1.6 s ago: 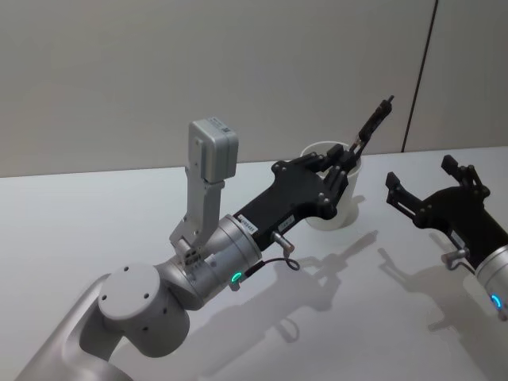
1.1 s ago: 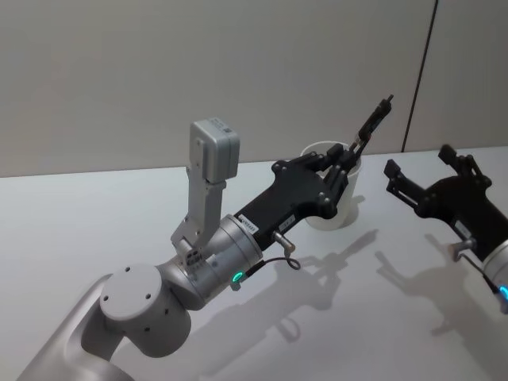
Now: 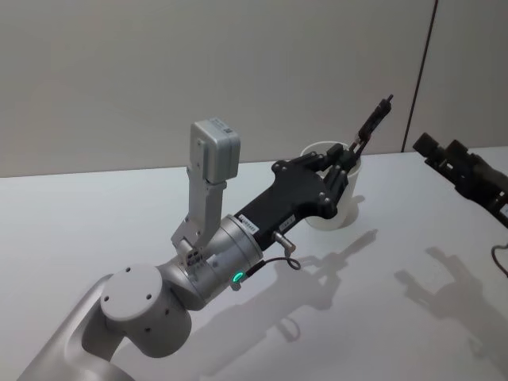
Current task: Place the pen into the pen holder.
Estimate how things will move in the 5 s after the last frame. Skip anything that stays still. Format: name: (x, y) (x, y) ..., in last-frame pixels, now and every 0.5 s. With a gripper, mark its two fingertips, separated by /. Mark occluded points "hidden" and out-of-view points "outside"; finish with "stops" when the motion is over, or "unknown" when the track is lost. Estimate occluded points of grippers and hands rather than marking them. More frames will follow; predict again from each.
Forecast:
black pen: (360, 140) (360, 140) (360, 140) (360, 140) (360, 140) (360, 140) (360, 140) (360, 141) (360, 140) (365, 134) (372, 118)
robot's left gripper: (343, 153)/(351, 157) (343, 153)/(351, 157) (343, 153)/(351, 157) (343, 153)/(351, 157) (343, 153)/(351, 157) (343, 153)/(351, 157) (343, 153)/(351, 157) (343, 153)/(351, 158) (338, 146)/(362, 160) (327, 141)/(373, 168) (326, 140)/(374, 169)
robot's right gripper: (421, 139)/(453, 144) (420, 117)/(440, 129) (400, 102)/(420, 119) (373, 101)/(395, 119) (357, 105)/(380, 123) (354, 107)/(371, 120) (360, 112)/(366, 117) (361, 114)/(365, 117) (361, 114)/(365, 117) (363, 112)/(367, 115) (376, 92)/(381, 94)

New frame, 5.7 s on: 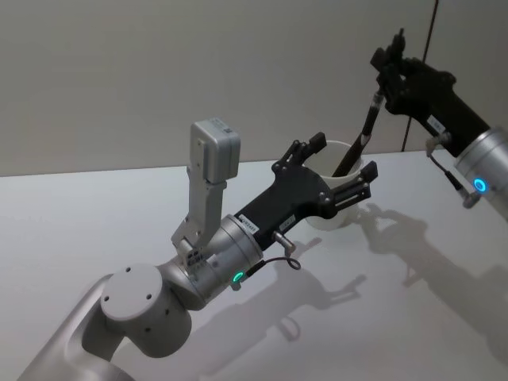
black pen: (381, 88) (365, 98) (349, 120) (329, 150) (318, 175) stops
black marker with red end: (343, 168) (343, 168) (343, 168) (341, 168) (332, 169) stops
robot's left gripper: (326, 140)/(374, 169) (326, 140)/(374, 169) (326, 140)/(374, 169) (326, 140)/(374, 169) (326, 140)/(374, 169) (326, 140)/(374, 169) (326, 140)/(374, 169) (326, 140)/(374, 169) (312, 141)/(361, 169) (264, 141)/(314, 168) (219, 136)/(270, 162)
robot's right gripper: (379, 54)/(387, 52) (357, 62)/(365, 58) (338, 87)/(346, 83) (326, 104)/(339, 95) (312, 115)/(346, 92) (319, 112)/(364, 83) (354, 101)/(403, 74) (388, 101)/(441, 76) (390, 121)/(444, 99) (390, 166)/(444, 148) (391, 176)/(445, 159)

